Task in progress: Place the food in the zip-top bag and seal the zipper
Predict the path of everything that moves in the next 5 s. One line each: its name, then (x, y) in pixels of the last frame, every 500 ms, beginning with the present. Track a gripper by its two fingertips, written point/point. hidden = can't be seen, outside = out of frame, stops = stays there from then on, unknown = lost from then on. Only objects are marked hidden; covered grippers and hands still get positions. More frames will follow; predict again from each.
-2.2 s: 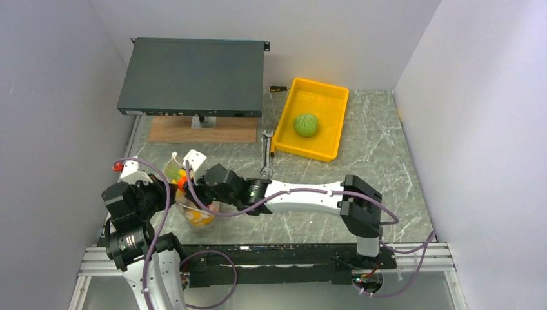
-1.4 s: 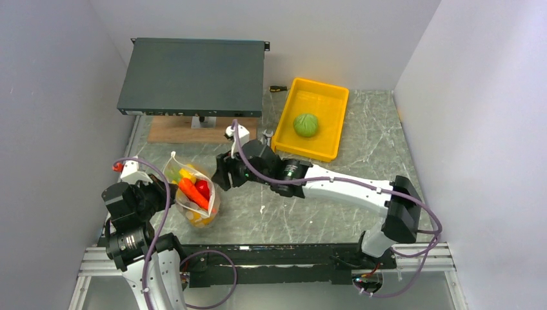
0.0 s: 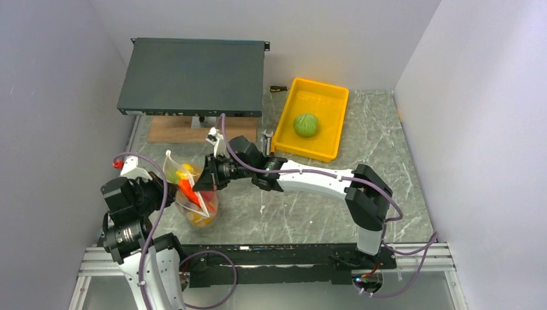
clear dotted zip-top bag of toy food: (193, 191) (200, 191) (208, 193) (210, 193) (210, 191) (209, 189) (223, 193) (236, 198) (247, 200) (250, 198) (250, 197)
robot's left gripper: (177, 185)/(177, 185) (191, 180)/(191, 180) (193, 182)/(193, 182) (193, 186)/(193, 186) (192, 187)/(192, 187) (190, 186)/(192, 184) (167, 179)/(187, 171) (185, 166)/(199, 167) (198, 168)/(207, 174) (220, 174)/(226, 182) (208, 166)/(219, 174)
robot's right gripper: (193, 188)/(193, 188) (197, 179)/(197, 179) (205, 190)/(205, 190) (198, 204)/(210, 191) (190, 224)/(206, 202) (205, 204)/(207, 202) (230, 183)/(230, 183) (255, 194)/(255, 194) (265, 195)/(265, 195) stops

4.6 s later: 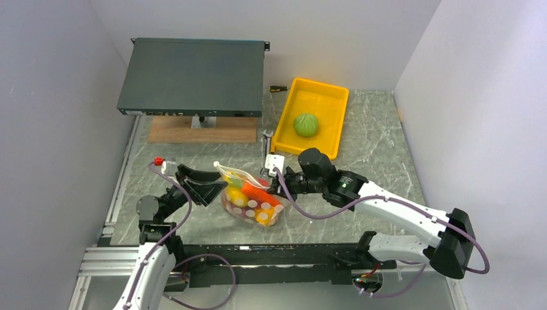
clear dotted zip-top bag of toy food: (250, 198) (250, 197) (251, 198) (251, 199) (250, 201) (261, 198) (262, 205) (262, 205) (262, 205) (260, 206) (256, 205)
robot's left gripper: (220, 173)/(226, 182) (210, 166)/(220, 174) (217, 167)/(224, 175) (219, 171)/(223, 175) (213, 168)/(222, 174) (210, 169)/(222, 177) (237, 180)/(239, 189) (233, 180)/(238, 188) (240, 181)/(243, 192) (243, 187)/(243, 187) (241, 185)/(241, 185)
robot's right gripper: (267, 191)/(267, 191) (265, 191)/(265, 191) (266, 193)/(266, 190) (246, 190)/(251, 173) (223, 180)/(225, 175) (239, 179)/(239, 179) (243, 195)/(244, 181) (254, 199)/(257, 183) (254, 199)/(257, 183) (253, 200)/(257, 181) (230, 181)/(237, 167)

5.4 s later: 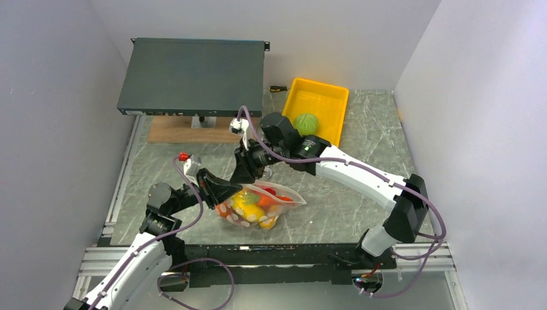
clear dotted zip-top bag of toy food: (256, 205) (256, 205) (256, 205) (256, 205) (256, 206) (255, 206) (256, 204) (237, 203) (227, 201) (231, 197) (223, 182)
robot's left gripper: (241, 186)/(241, 186) (241, 187)/(241, 187) (241, 188)/(241, 188) (238, 183)/(242, 193) (240, 184)/(242, 189) (238, 186)/(238, 186) (229, 180)/(229, 180) (203, 175)/(203, 175) (188, 178)/(192, 177) (157, 182)/(181, 173) (158, 183)/(181, 176)
robot's right gripper: (230, 182)/(232, 177) (231, 182)/(232, 180) (230, 184)/(231, 182) (232, 183)/(232, 183) (232, 183)/(232, 183) (238, 182)/(238, 181) (263, 184)/(263, 184) (275, 188)/(275, 188) (269, 188)/(270, 188) (271, 177)/(271, 177) (260, 169)/(260, 169)

